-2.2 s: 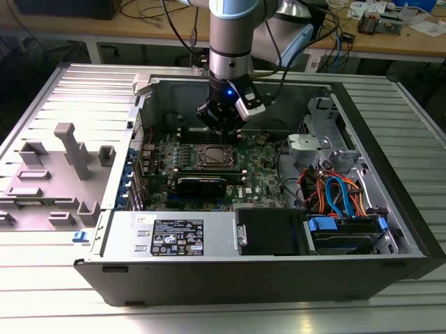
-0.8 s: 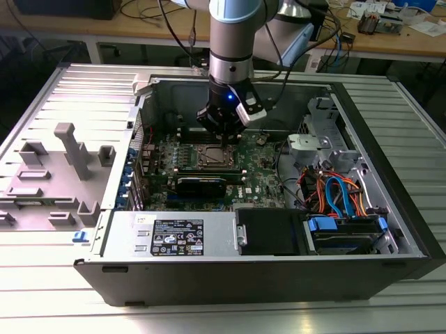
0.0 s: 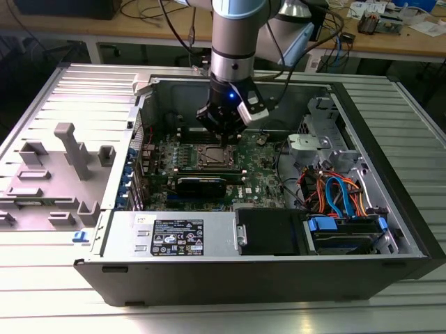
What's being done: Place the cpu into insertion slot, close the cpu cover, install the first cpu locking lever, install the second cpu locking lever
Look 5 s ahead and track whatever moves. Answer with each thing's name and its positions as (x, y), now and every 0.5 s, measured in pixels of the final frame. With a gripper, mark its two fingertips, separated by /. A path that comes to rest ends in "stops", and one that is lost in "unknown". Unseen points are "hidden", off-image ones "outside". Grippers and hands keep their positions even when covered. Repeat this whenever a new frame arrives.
gripper: (224, 144)/(223, 144) (224, 148)/(223, 148) (224, 151)/(223, 151) (224, 148)/(224, 148) (224, 147)/(224, 147) (224, 149)/(224, 149) (225, 150)/(224, 149) (225, 152)/(224, 152) (224, 155)/(224, 155) (220, 156)/(219, 156) (217, 156)/(217, 156)

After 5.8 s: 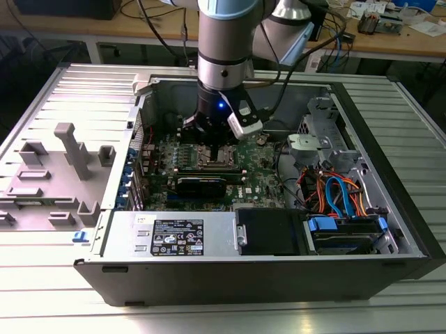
gripper: (212, 156)/(212, 156) (206, 157)/(206, 157) (203, 159)/(203, 159) (202, 162)/(202, 162) (201, 163)/(201, 163) (201, 162)/(201, 162) (199, 162)/(199, 162) (199, 163)/(199, 163) stops

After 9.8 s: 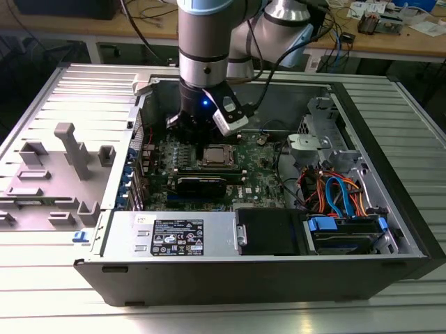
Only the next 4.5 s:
gripper: (200, 155)/(199, 155) (205, 153)/(204, 153) (212, 153)/(211, 153) (214, 155)/(214, 155) (212, 155)/(212, 155) (207, 156)/(206, 156) (203, 158)/(203, 158) (201, 162)/(201, 162) (198, 164)/(198, 164) (197, 164)/(197, 164)

